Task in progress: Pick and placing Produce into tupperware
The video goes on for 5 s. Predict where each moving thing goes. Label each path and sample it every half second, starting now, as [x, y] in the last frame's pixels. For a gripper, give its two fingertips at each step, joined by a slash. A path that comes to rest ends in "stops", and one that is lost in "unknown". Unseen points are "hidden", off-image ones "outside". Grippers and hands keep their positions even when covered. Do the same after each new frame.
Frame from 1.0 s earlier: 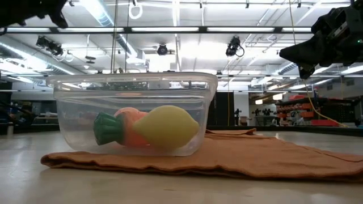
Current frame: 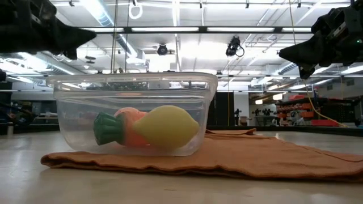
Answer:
robot's left gripper: [96, 34]/[96, 34] [96, 53]/[96, 53] [93, 52]/[93, 52] [94, 49]/[93, 49] [94, 48]/[94, 48] [94, 47]/[94, 47] [94, 47]/[94, 47] [94, 47]/[94, 47] [95, 48]/[95, 47] [95, 52]/[94, 51] [95, 52]/[94, 51]
robot's right gripper: [279, 55]/[279, 55] [279, 55]/[279, 55] [280, 55]/[280, 55] [282, 54]/[282, 54] [280, 64]/[280, 64] [287, 39]/[287, 39] [296, 32]/[296, 32] [292, 40]/[292, 40] [291, 44]/[291, 44] stops

